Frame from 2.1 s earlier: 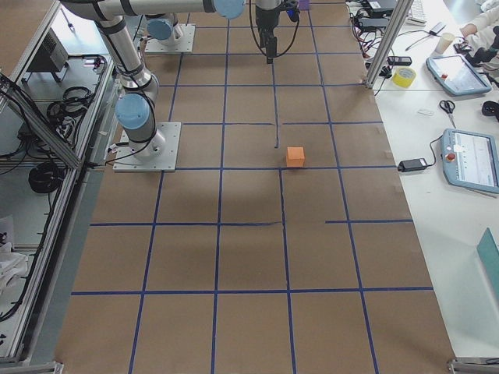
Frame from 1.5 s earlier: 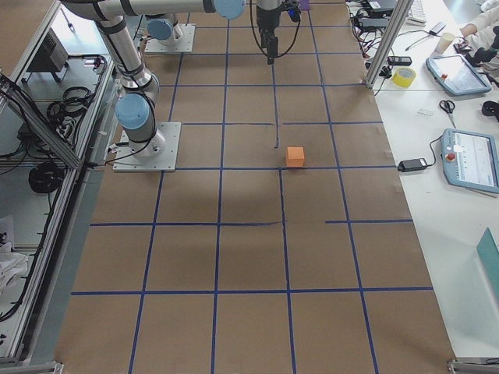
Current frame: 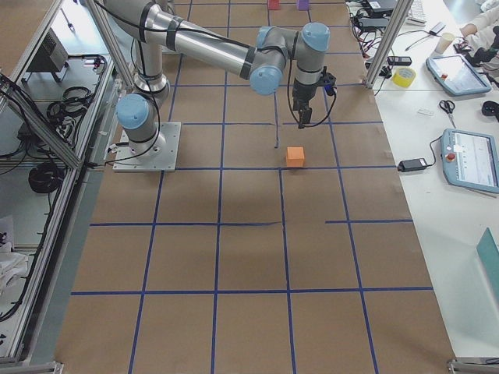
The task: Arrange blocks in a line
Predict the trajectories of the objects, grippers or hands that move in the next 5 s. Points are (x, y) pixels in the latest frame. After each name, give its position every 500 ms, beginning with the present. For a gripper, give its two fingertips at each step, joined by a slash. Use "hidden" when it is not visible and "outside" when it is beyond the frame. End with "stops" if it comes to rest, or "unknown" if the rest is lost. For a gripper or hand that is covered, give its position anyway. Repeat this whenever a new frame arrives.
orange block: (295, 157) (295, 157) (295, 157) (295, 157) (295, 153) (297, 143) (298, 134) (296, 117) (290, 87) (286, 71) (286, 74)
robot's right gripper: (297, 113)/(302, 130) (301, 121)/(305, 137) (300, 127)/(304, 144) (301, 135)/(305, 152) (299, 143)/(303, 160) (296, 149)/(299, 166) (296, 148)/(298, 159) (299, 104)/(300, 113) (289, 69)/(289, 77) stops

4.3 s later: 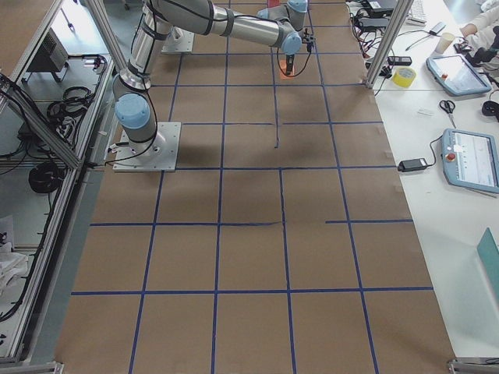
robot's left gripper: outside outside outside outside outside (286, 9)/(291, 18) (297, 27)/(302, 37) (302, 38)/(305, 48) (296, 51)/(299, 62) (287, 59)/(289, 70) (286, 64)/(287, 76)
robot's right gripper: (288, 67)/(288, 75) (287, 71)/(287, 78) (286, 73)/(286, 80) (287, 74)/(287, 81) (292, 67)/(292, 80) (295, 68)/(296, 83) (285, 57)/(287, 71) (273, 37)/(275, 52) (269, 43)/(270, 57) stops

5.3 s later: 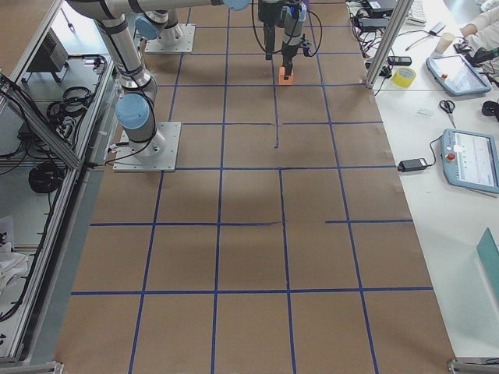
orange block: (285, 76) (285, 76) (285, 76) (288, 68) (292, 60) hidden hidden hidden hidden hidden hidden
robot's left gripper: (285, 66)/(287, 78) (284, 69)/(286, 81) (285, 72)/(287, 82) (286, 72)/(288, 78) (296, 47)/(297, 54) (296, 14)/(297, 20) outside/(295, 3) outside outside/(293, 2) outside/(292, 5) (291, 1)/(290, 6)

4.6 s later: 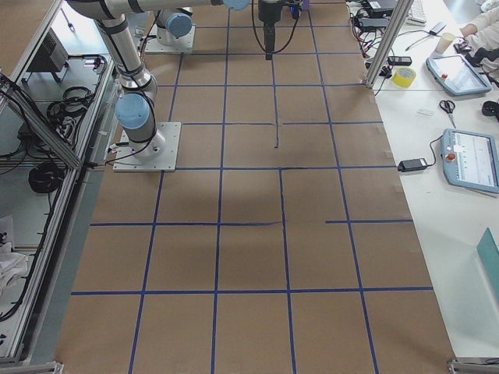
robot's left gripper: outside/(292, 5) (290, 2)/(290, 7) (291, 2)/(290, 7) (289, 2)/(289, 7) (289, 4)/(289, 9) (290, 4)/(289, 9) (289, 5)/(289, 9) (290, 0)/(290, 8) outside outside outside

